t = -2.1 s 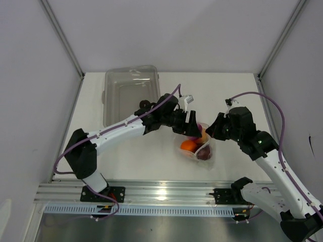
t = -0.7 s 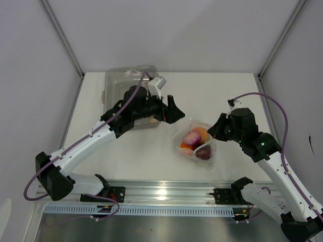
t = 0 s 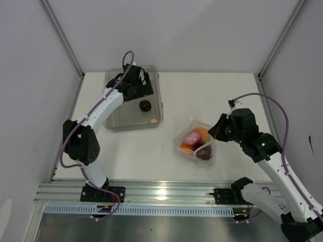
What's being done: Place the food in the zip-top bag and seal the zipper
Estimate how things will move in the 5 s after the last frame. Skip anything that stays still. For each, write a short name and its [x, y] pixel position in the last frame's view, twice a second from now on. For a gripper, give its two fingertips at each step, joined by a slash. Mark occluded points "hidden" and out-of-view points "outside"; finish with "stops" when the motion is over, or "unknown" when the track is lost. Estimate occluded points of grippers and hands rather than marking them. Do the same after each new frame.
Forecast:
red onion: [192, 138] [193, 138] [193, 138] [193, 139] [193, 139] [192, 138] [192, 139] [191, 142] [192, 144] [192, 147] [192, 148]
dark round fruit: [145, 105] [145, 105] [145, 105] [145, 105] [144, 107] [149, 106] [165, 109] [187, 123] [194, 135] [198, 138] [200, 138]
orange: [188, 147] [188, 147] [188, 147] [188, 147] [188, 147] [188, 147] [189, 149] [190, 152] [191, 153] [193, 155] [194, 154]
dark red apple: [204, 152] [204, 152] [204, 153] [204, 153] [204, 154] [204, 153] [205, 151] [207, 150] [208, 150] [210, 150] [211, 150]
robot's left gripper: [135, 97]/[151, 93] [135, 103]/[150, 100] [137, 105]/[152, 102] [137, 109]/[152, 106] [141, 109]/[151, 107] [137, 107]/[147, 104] [168, 110]/[177, 109] [188, 123]/[194, 125] [194, 136]/[201, 138] [197, 140]/[204, 142] [200, 140]/[207, 141]

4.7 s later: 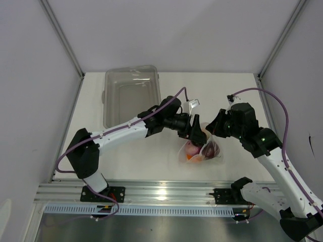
dark round fruit: [199, 139] [201, 138] [202, 137] [203, 136] [204, 135] stops
robot's left gripper: [199, 141]/[206, 142] [200, 139]/[207, 140] [199, 135]/[209, 137] [195, 134]/[206, 137] [190, 132]/[199, 137] [171, 113]/[182, 116] [147, 111]/[160, 109] [145, 115]/[155, 112] [146, 120]/[154, 116] [147, 123]/[155, 120] [149, 124]/[156, 121]

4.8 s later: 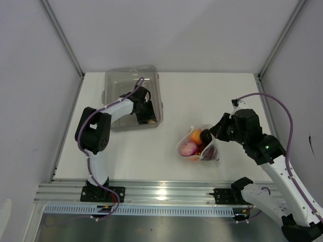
garlic bulb: [151, 120] [150, 116] [148, 111] [164, 119] [184, 131] [202, 141] [202, 142] [201, 142] [201, 143] [207, 142] [207, 144]
orange: [193, 154] [193, 154] [193, 154] [193, 154] [193, 154] [193, 154] [193, 154] [193, 154] [193, 155] [193, 153] [183, 151]
yellow-orange peach: [197, 137] [197, 137] [197, 137] [197, 137] [197, 137] [197, 137] [197, 137] [196, 137] [196, 137] [197, 134] [190, 137]
dark red apple: [208, 152] [208, 152] [208, 152] [208, 152] [208, 152] [208, 152] [208, 152] [208, 152] [208, 152] [208, 152] [201, 156]
robot's left gripper: [148, 124]/[156, 121] [151, 122]/[154, 121] [146, 112]/[149, 111] [171, 115]/[174, 115] [189, 136]/[192, 137] [192, 134]/[206, 138] [181, 129]/[196, 135] [172, 142]/[178, 144] [176, 143]/[180, 145] [182, 147]/[182, 147] [198, 130]/[198, 130]

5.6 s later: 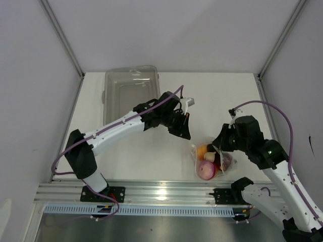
clear zip-top bag: [212, 159] [207, 155] [208, 155] [208, 155] [204, 152] [203, 150] [199, 148] [200, 142] [202, 135] [205, 136] [205, 138]
red onion: [206, 170] [197, 163] [197, 163] [199, 163] [207, 162] [205, 159] [199, 154] [198, 149] [199, 145] [202, 146] [203, 147]
dark round fruit: [212, 149] [212, 147] [212, 147] [211, 147] [204, 145] [203, 144] [202, 142] [203, 136] [205, 130] [210, 132] [212, 134]
garlic bulb: [210, 157] [203, 153] [203, 153] [203, 153] hidden [194, 141] [192, 139] [192, 132] [194, 125] [204, 123] [207, 124]
orange: [212, 169] [203, 164] [203, 164] [202, 164] [194, 160] [193, 156] [189, 152] [190, 144] [192, 138] [196, 139] [197, 140]
yellow-orange peach: [203, 152] [203, 147] [203, 147] [203, 147] hidden hidden hidden hidden [194, 129] [199, 129] [199, 130]
dark red apple: [223, 161] [219, 163] [219, 163] [219, 163] hidden [212, 159] [207, 158] [207, 153] [209, 148] [215, 151] [216, 153]
robot's left gripper: [190, 138]/[190, 138] [179, 157]/[184, 159] [186, 160]/[189, 162] [189, 162]/[189, 162] [199, 153]/[199, 153] [194, 152]/[194, 152] [190, 144]/[190, 144] [189, 140]/[189, 140] [188, 131]/[188, 131] [189, 132]/[189, 132] [191, 138]/[191, 138]
robot's right gripper: [213, 142]/[213, 142] [214, 138]/[214, 138] [214, 138]/[214, 138] [214, 138]/[214, 138] [215, 137]/[215, 137] [210, 142]/[210, 142] [206, 141]/[206, 141] [207, 138]/[207, 138] [212, 127]/[212, 127] [214, 126]/[214, 126] [210, 139]/[210, 139]

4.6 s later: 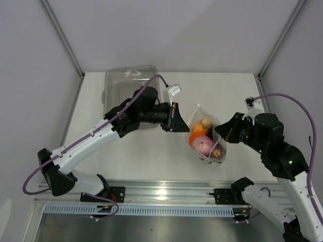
clear zip-top bag: [206, 137] [205, 138] [197, 147] [198, 149] [190, 156] [188, 159] [188, 158] [187, 157] [183, 151] [180, 156] [182, 154]
red onion: [202, 146] [204, 147] [198, 154] [200, 154] [186, 158] [181, 162] [181, 163] [181, 162] [178, 153] [174, 153] [172, 154]
dark round fruit: [212, 133] [212, 134] [203, 144] hidden [192, 150] [192, 150] [192, 149] [191, 149] hidden [195, 154] [195, 155]
garlic bulb: [206, 123] [207, 125] [199, 133] hidden [188, 141] [187, 143] [187, 142] [187, 142] hidden [192, 159] [198, 146]
orange: [197, 139] [197, 140] [188, 147] [187, 148] [185, 153] [184, 158] [184, 157] [184, 156] [182, 146] [181, 149] [181, 149]
yellow-orange peach: [200, 129] [199, 131] [194, 139] hidden [187, 148] [185, 150] [185, 150] [186, 149] [188, 141] hidden [190, 146]
dark red apple: [216, 151] [216, 153] [205, 160] [208, 159] [199, 166] [196, 169] [196, 168] [194, 168] [179, 164] [173, 164] [173, 164]
robot's left gripper: [190, 130]/[190, 130] [192, 134]/[192, 134] [194, 141]/[194, 141] [197, 141]/[197, 141] [201, 137]/[201, 137] [194, 135]/[195, 135] [163, 139]/[176, 144] [176, 149]/[177, 149] [193, 133]/[193, 133] [192, 142]/[192, 142] [190, 137]/[190, 137]
robot's right gripper: [215, 127]/[215, 127] [213, 130]/[213, 130] [208, 141]/[208, 141] [199, 139]/[199, 139] [198, 144]/[198, 144] [197, 146]/[197, 146] [195, 145]/[195, 145] [195, 145]/[195, 145] [191, 150]/[191, 150] [189, 137]/[200, 136] [201, 134]/[209, 134]

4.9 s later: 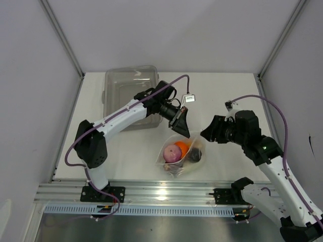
red onion: [172, 153] [175, 157] [176, 156] [174, 153] [172, 150] [171, 148] [173, 154] [171, 155] [168, 151] [167, 149] [166, 148]
dark round fruit: [195, 155] [196, 155] [194, 160] [192, 159] [189, 157] [187, 156] [191, 160] [189, 163] [185, 163] [183, 162] [182, 160]
garlic bulb: [198, 146] [198, 145] [199, 148] [200, 149] [200, 149] [199, 150] [198, 152] [197, 155] [196, 156] stops
yellow-orange peach: [190, 146] [189, 145] [192, 145] [194, 146] [197, 145] [197, 144] [198, 145] [198, 149] [197, 152] stops
dark red apple: [173, 163] [175, 165] [177, 162] [175, 161] [174, 158] [174, 156] [176, 163] [174, 165] [171, 163] [169, 161] [168, 160]
robot's left gripper: [190, 137]/[190, 137] [190, 137]/[190, 137] [191, 136]/[191, 136] [189, 132]/[192, 136] [187, 129]/[191, 143] [188, 134]/[194, 146] [190, 146]/[190, 146] [188, 144]/[188, 144] [186, 142]/[186, 142] [186, 140]/[186, 140] [180, 134]/[184, 141]
robot's right gripper: [201, 133]/[209, 133] [196, 133]/[202, 132] [195, 133]/[198, 132] [196, 133]/[198, 132] [196, 130]/[198, 130] [196, 130]/[197, 131] [194, 128]/[203, 130] [201, 136]/[208, 133] [195, 144]/[200, 141] [192, 142]/[194, 141] [194, 138]/[194, 138]

